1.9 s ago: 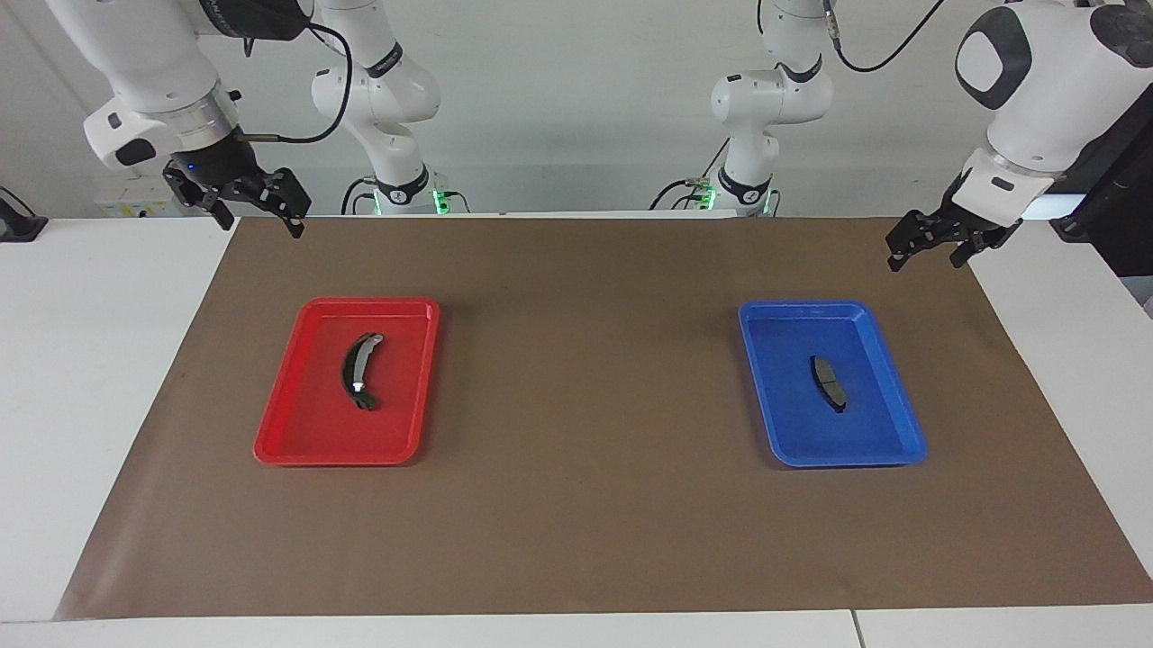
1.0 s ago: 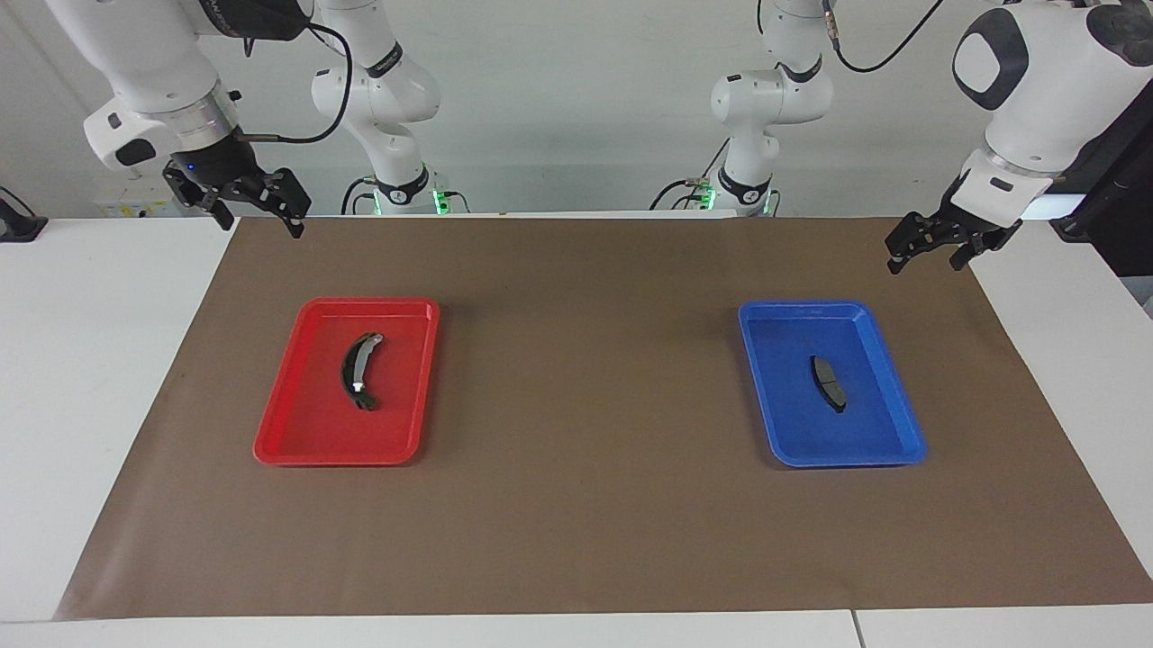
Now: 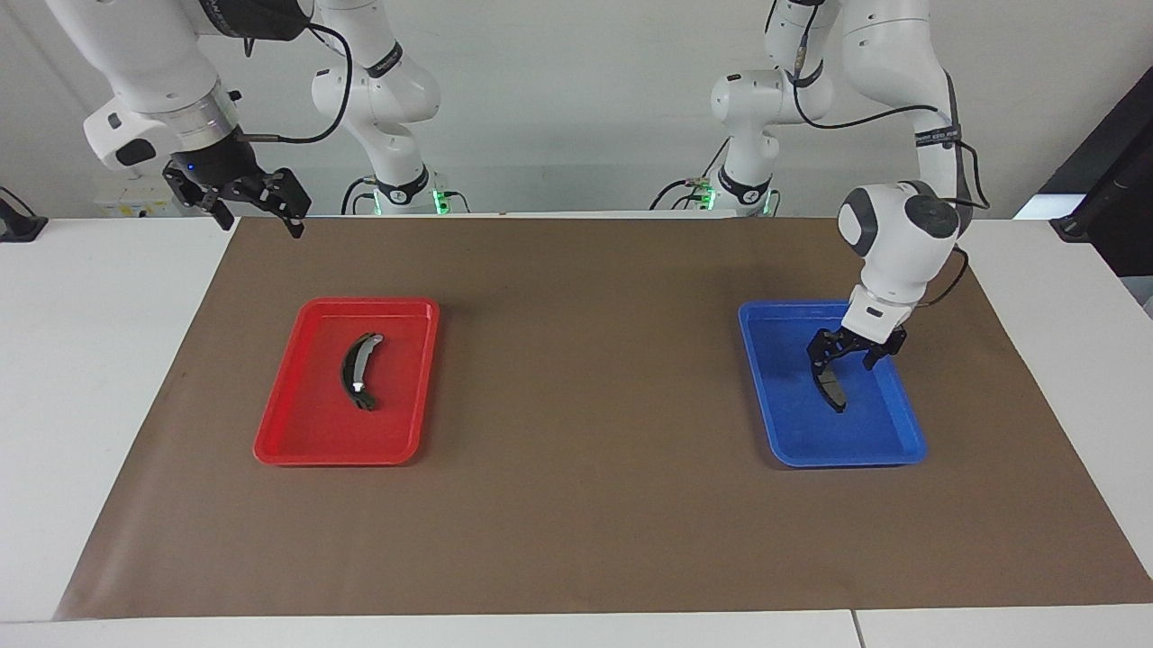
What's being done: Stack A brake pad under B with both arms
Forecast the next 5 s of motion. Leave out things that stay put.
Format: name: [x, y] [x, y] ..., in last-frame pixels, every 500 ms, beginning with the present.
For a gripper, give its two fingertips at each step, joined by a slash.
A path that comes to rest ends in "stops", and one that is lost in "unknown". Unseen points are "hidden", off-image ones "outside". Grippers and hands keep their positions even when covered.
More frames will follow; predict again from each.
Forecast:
small dark gray brake pad: [829, 383] [829, 383] [829, 383] [829, 383] [829, 375] [763, 373] [660, 368] [607, 380] stops
robot's left gripper: [824, 370]/[870, 365] [813, 383]/[857, 377] [807, 375]/[849, 368] [814, 372]/[839, 368] [817, 359]/[835, 356] [759, 354]/[779, 353] [647, 351]/[667, 351] [595, 366]/[614, 368] [592, 368]/[610, 369] [579, 364]/[623, 367] [639, 354]/[688, 353]
robot's right gripper: [229, 224]/[294, 232] [229, 224]/[294, 232] [229, 224]/[294, 232] [229, 224]/[294, 232] [229, 224]/[294, 232] [229, 224]/[294, 232] [229, 224]/[294, 232] [229, 224]/[294, 232] [230, 225]/[295, 232] [230, 227]/[294, 234] [254, 284]/[315, 290]

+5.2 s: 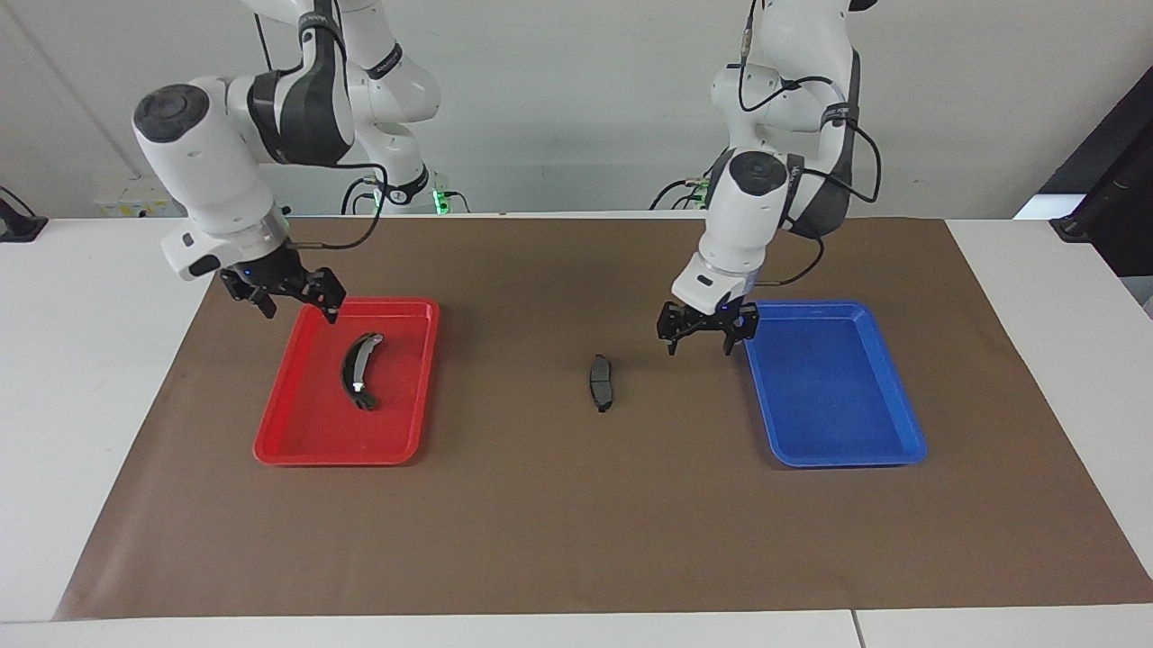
curved black and silver brake shoe: [360, 371] [360, 371] [360, 371] [360, 371] [360, 371] [360, 371] [374, 365] [445, 363] [551, 372] [585, 382] [592, 381]
robot's left gripper: [676, 352]/[727, 352] [779, 333]/[831, 328] [867, 287]/[924, 284] [902, 258]/[962, 257] stops
robot's right gripper: [272, 314]/[330, 319] [314, 357]/[363, 360] [323, 366]/[372, 364] [325, 367]/[373, 365] [330, 371]/[372, 369] [343, 372]/[365, 371] [352, 364]/[375, 362] [426, 359]/[451, 357] [547, 375]/[570, 375] [566, 383]/[589, 381] [571, 385]/[593, 384]

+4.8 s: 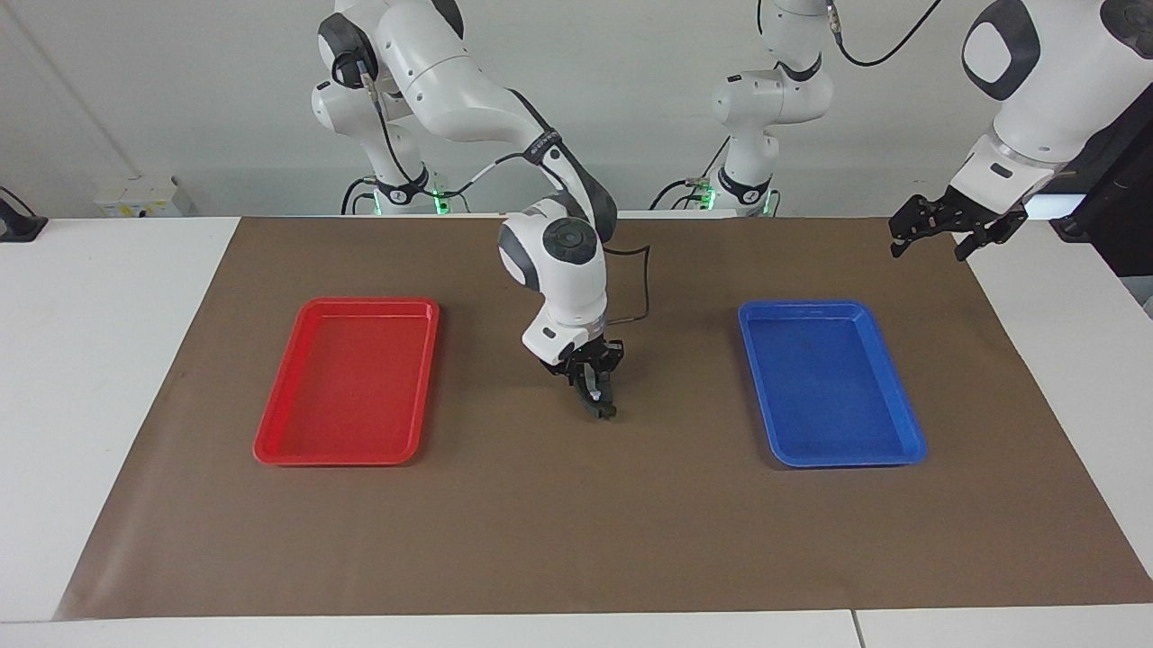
robot's right gripper: [571, 383]/[594, 382] [570, 385]/[591, 384] [574, 384]/[596, 382] [574, 383]/[598, 381] [559, 381]/[608, 378] [407, 384]/[466, 389] [285, 309]/[349, 318] [242, 240]/[305, 252] [239, 239]/[300, 252] [242, 239]/[304, 252] [253, 238]/[316, 249]

